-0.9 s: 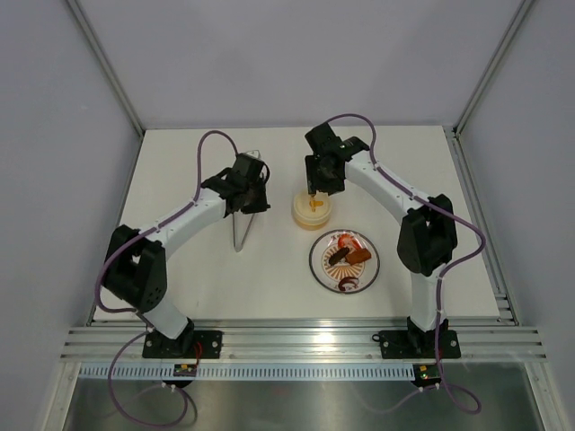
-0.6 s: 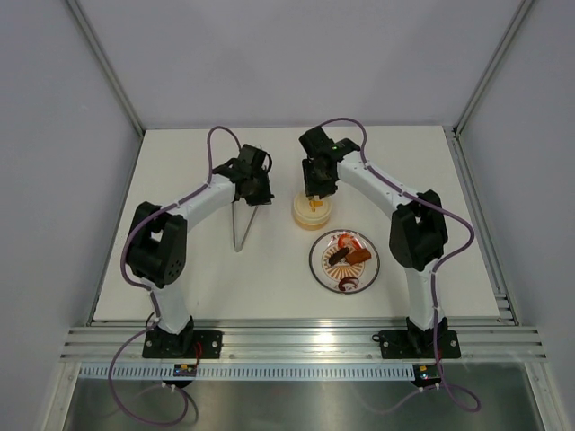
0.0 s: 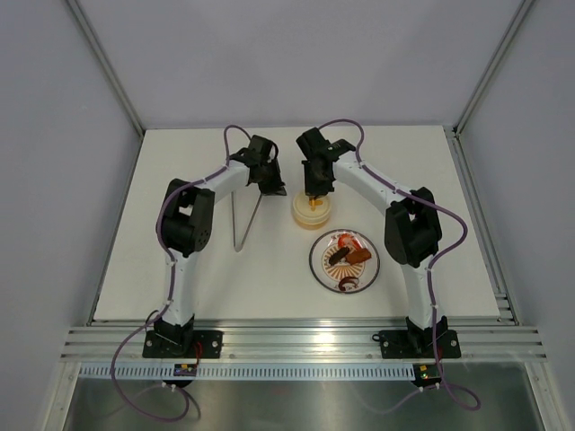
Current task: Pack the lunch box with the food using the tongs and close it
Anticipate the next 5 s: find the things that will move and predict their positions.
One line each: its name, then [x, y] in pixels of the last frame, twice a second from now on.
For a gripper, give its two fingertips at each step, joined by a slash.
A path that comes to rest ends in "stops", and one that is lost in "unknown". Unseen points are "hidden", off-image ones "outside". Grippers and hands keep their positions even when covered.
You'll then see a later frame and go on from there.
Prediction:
robot's left gripper: [285, 193]/[285, 193] [295, 198]/[295, 198] [294, 208]/[294, 208] [290, 217]/[290, 217] [292, 183]/[292, 183] [304, 202]/[304, 202] [299, 222]/[299, 222] [289, 211]/[289, 211] [280, 213]/[280, 213] [287, 200]/[287, 200] [297, 197]/[297, 197]
robot's right gripper: [313, 198]/[313, 198] [313, 198]/[313, 198] [315, 198]/[315, 198] [316, 196]/[316, 196] [315, 199]/[315, 199] [317, 201]/[317, 201] [318, 201]/[318, 201] [314, 194]/[316, 195] [312, 194]/[331, 196] [323, 194]/[323, 194] [324, 193]/[324, 193]

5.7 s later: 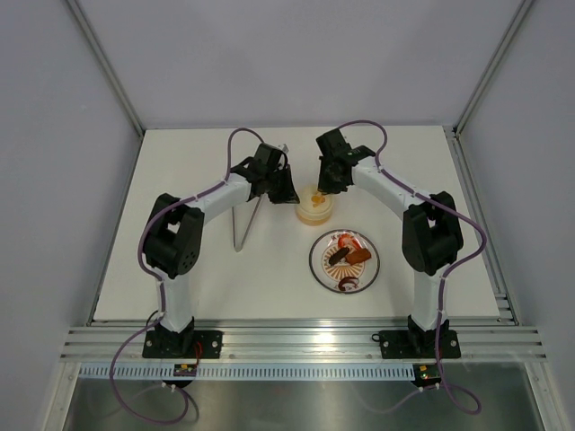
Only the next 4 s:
round cream lunch box with orange lid handle: [314, 206] [313, 206] [312, 206] [311, 206] [310, 206] [310, 205] [310, 204] [311, 210] [313, 220]
robot's left gripper: [299, 201]/[299, 201] [300, 202]/[300, 202] [296, 202]/[296, 202] [279, 190]/[279, 190] [282, 199]/[282, 199] [285, 197]/[285, 197] [289, 201]/[289, 201] [291, 202]/[291, 202] [291, 224]/[291, 224]
robot's right gripper: [325, 192]/[325, 192] [324, 192]/[324, 192] [319, 191]/[323, 192] [309, 193]/[312, 194] [299, 198]/[301, 198] [306, 185]/[322, 186] [336, 193]/[336, 193] [330, 203]/[330, 203] [327, 195]/[340, 195]

